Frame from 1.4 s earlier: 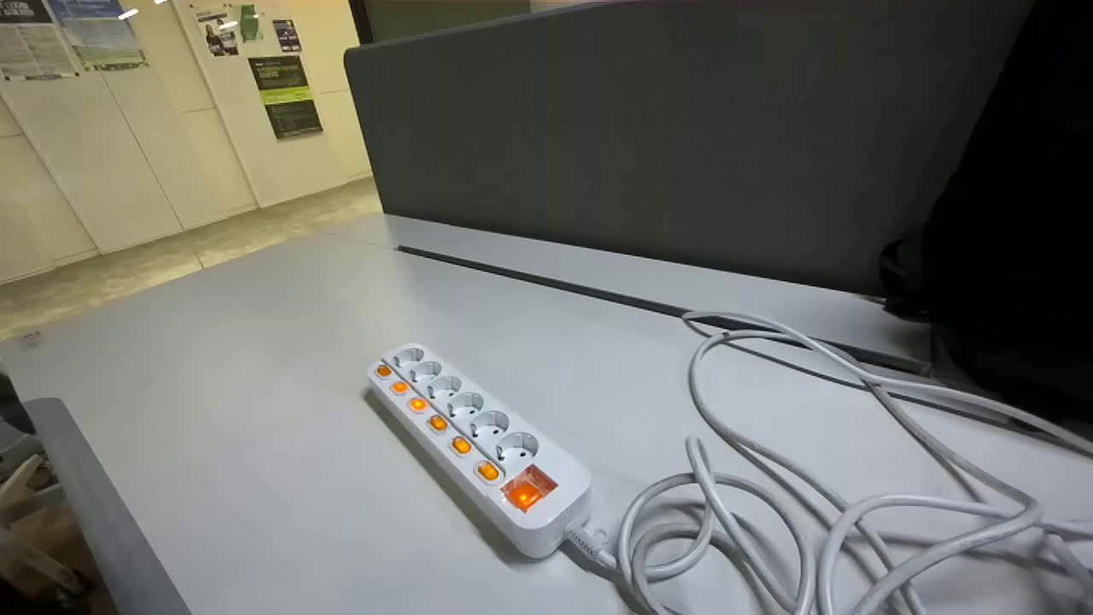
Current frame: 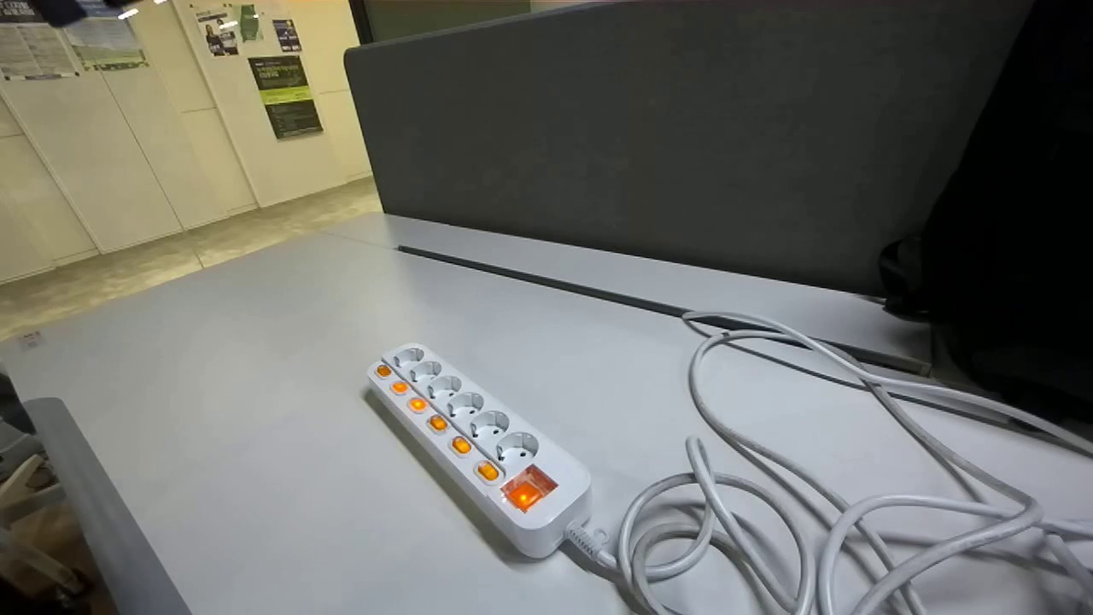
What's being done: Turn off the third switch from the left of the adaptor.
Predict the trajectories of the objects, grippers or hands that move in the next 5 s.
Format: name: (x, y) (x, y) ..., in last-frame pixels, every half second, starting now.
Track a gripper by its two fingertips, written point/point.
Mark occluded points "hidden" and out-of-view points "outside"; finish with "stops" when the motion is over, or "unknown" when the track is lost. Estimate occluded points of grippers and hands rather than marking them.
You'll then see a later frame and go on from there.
black robot gripper: outside (194, 131)/(249, 135) (265, 227)/(295, 241) (309, 248)/(318, 253) (315, 255)/(323, 261) (358, 312)/(365, 317) (373, 352)/(380, 358) (385, 380)/(391, 385) (394, 386)/(400, 391) (408, 387)/(415, 392) (414, 393)/(421, 398)

